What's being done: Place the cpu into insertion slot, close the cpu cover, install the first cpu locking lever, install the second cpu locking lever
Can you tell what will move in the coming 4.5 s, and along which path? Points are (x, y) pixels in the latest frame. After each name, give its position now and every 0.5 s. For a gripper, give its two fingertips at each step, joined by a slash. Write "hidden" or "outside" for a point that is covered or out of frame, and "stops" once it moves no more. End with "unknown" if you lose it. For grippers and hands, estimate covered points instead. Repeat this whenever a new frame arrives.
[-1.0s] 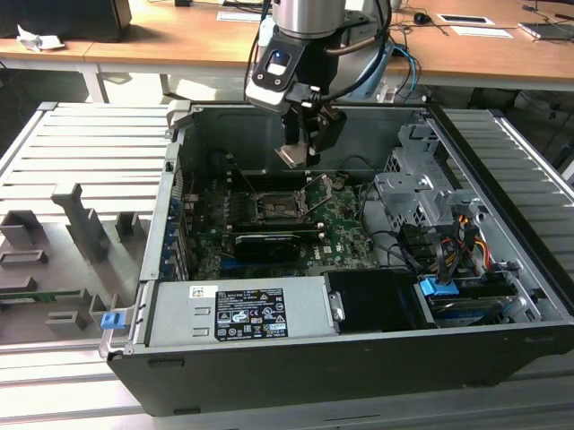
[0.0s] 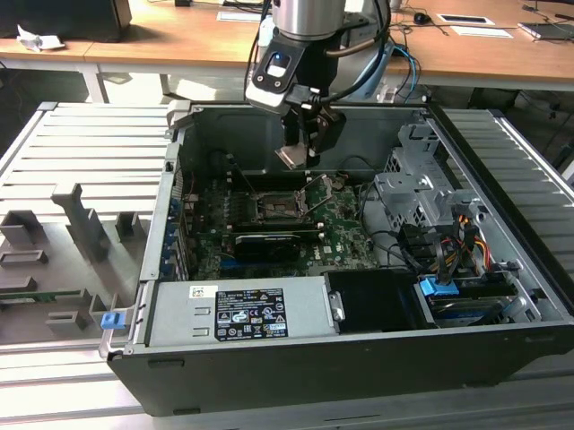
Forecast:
silver cpu chip: (292, 156) (292, 158) (292, 159) (291, 161) (291, 162) (290, 164) (289, 165) (287, 166) stops
gripper: (309, 168)/(292, 150) (309, 169)/(292, 151) (309, 169)/(292, 152) (309, 170)/(292, 152) (308, 174)/(293, 156) (307, 177)/(294, 159) (306, 180)/(295, 161) (304, 181)/(293, 162) stops

